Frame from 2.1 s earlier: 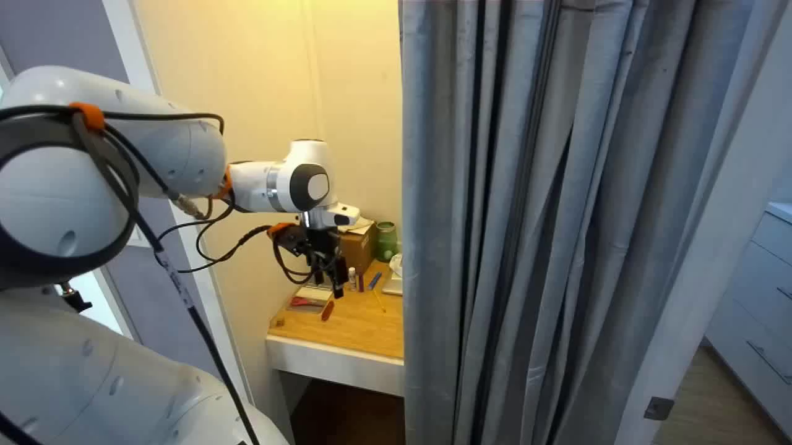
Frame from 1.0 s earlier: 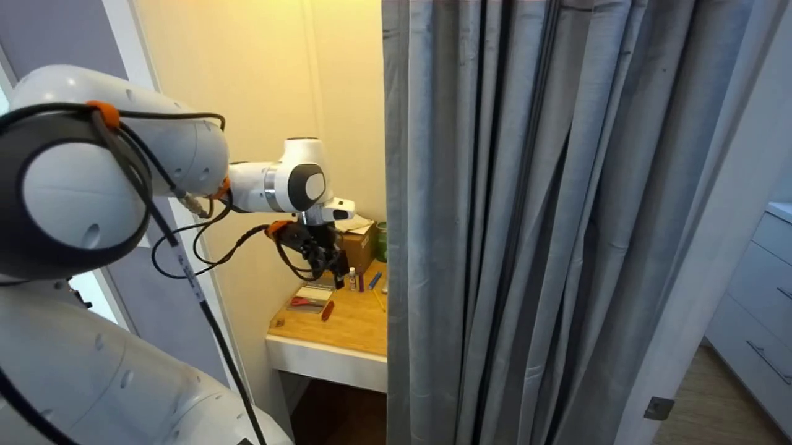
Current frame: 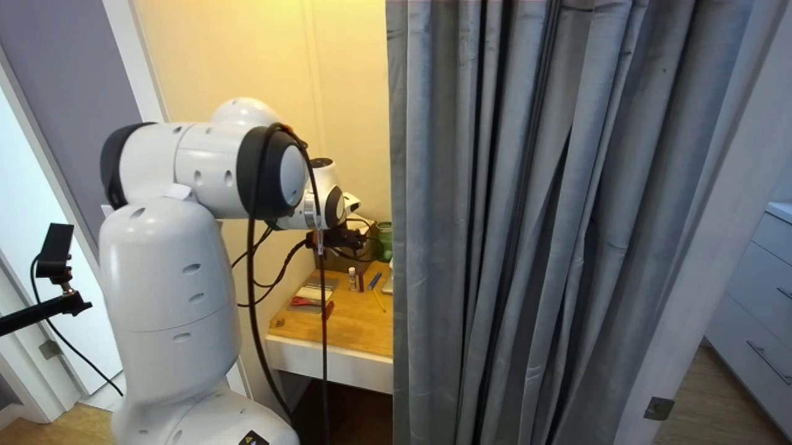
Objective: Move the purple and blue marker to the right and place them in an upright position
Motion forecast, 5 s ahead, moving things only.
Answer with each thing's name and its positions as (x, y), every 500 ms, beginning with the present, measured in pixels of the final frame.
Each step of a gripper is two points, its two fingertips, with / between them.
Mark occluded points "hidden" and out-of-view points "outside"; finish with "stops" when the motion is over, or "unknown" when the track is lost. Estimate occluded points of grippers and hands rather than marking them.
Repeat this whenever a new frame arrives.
gripper: (354, 256)/(328, 257) (360, 259)/(334, 261) (360, 258)/(334, 260) (361, 260)/(336, 263) (369, 262)/(345, 265) (372, 264)/(350, 266) (372, 264)/(352, 266) (367, 267)/(358, 268) (364, 268)/(360, 268) (378, 260)/(373, 261) (398, 267)/(393, 266)

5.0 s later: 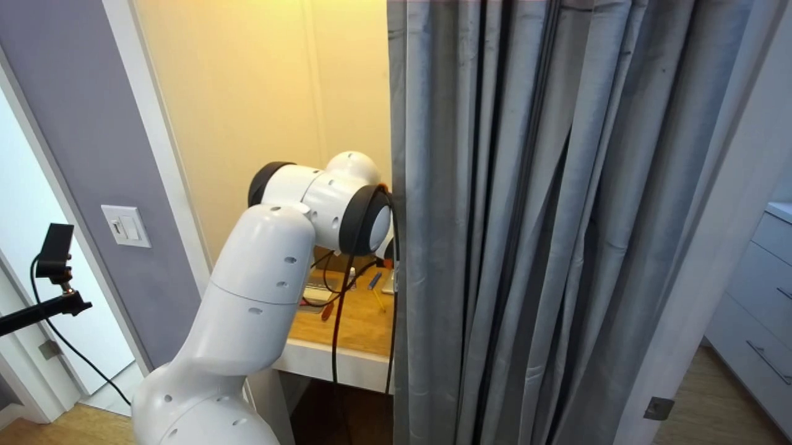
gripper: (398, 267)/(393, 266) (412, 273)/(407, 272) (415, 272)/(410, 271) (439, 269)/(434, 268) (445, 271)/(441, 269) (448, 273)/(444, 271) (449, 276)/(445, 274) (451, 278)/(445, 275) (455, 279)/(441, 273) (453, 279)/(443, 274) (451, 290)/(432, 282)

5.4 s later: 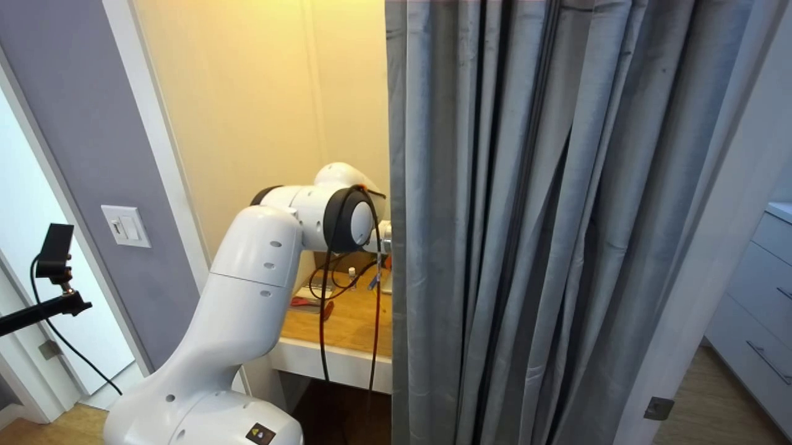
gripper: (428, 288)/(406, 282) (401, 281)/(379, 276) (400, 279)/(377, 274) (379, 268)/(356, 266) (382, 267)/(360, 266) (381, 271)/(359, 269) (377, 274)/(366, 273) (376, 277)/(369, 277) (379, 279)/(368, 278) (376, 282)/(371, 282) (377, 270)/(372, 270)

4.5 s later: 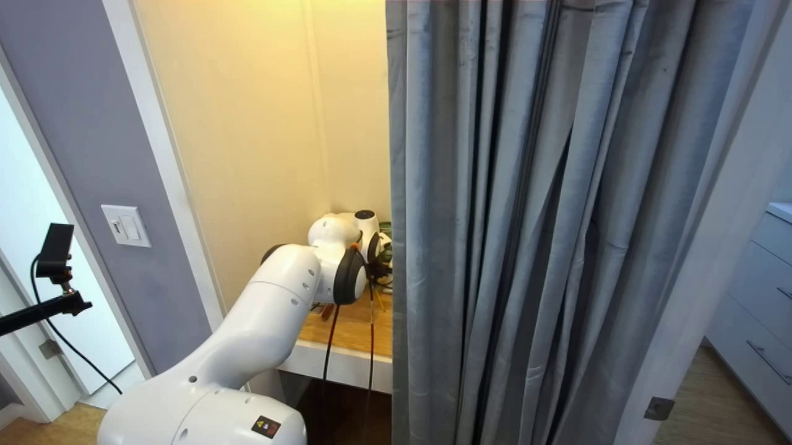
gripper: (376, 282)/(371, 281) (377, 269)/(372, 269) (394, 274)/(390, 274) (404, 300)/(398, 300) (403, 304)/(398, 303) (408, 307)/(403, 306) (418, 314)/(413, 313) (417, 315)/(412, 314) (415, 323)/(410, 322) (413, 331)/(408, 330) (412, 335)/(407, 334)

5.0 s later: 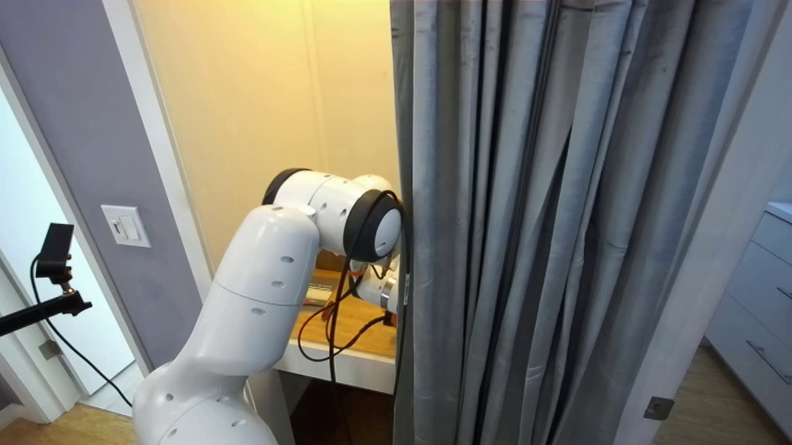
gripper: (412, 335)/(407, 334) (413, 335)/(394, 332) (418, 321)/(392, 321) (419, 308)/(392, 313) (416, 310)/(389, 315) (417, 309)/(390, 314) (413, 313)/(386, 317) (414, 311)/(387, 315) (415, 319)/(388, 320) (418, 321)/(392, 321) (418, 325)/(399, 325)

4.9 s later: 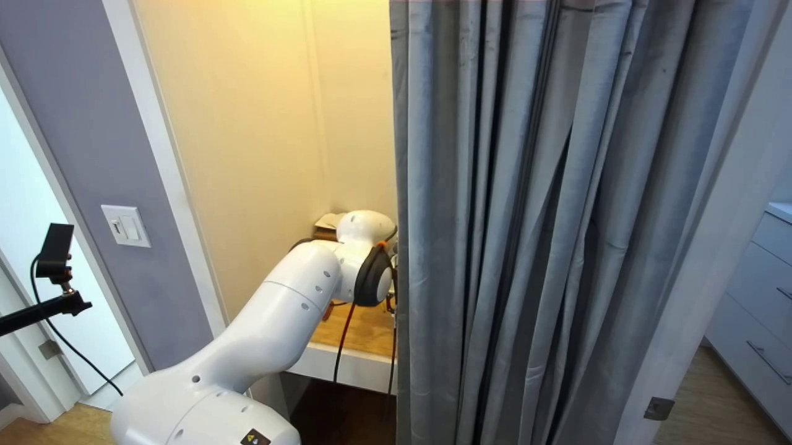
gripper: (418, 324)/(397, 324) (413, 329)/(406, 329) (412, 330)/(407, 329) (415, 313)/(410, 312) (429, 291)/(424, 291) (426, 277)/(421, 277) (407, 274)/(403, 274) (399, 271)/(394, 270) (399, 274)/(394, 273) (407, 274)/(401, 273) (427, 272)/(422, 271)

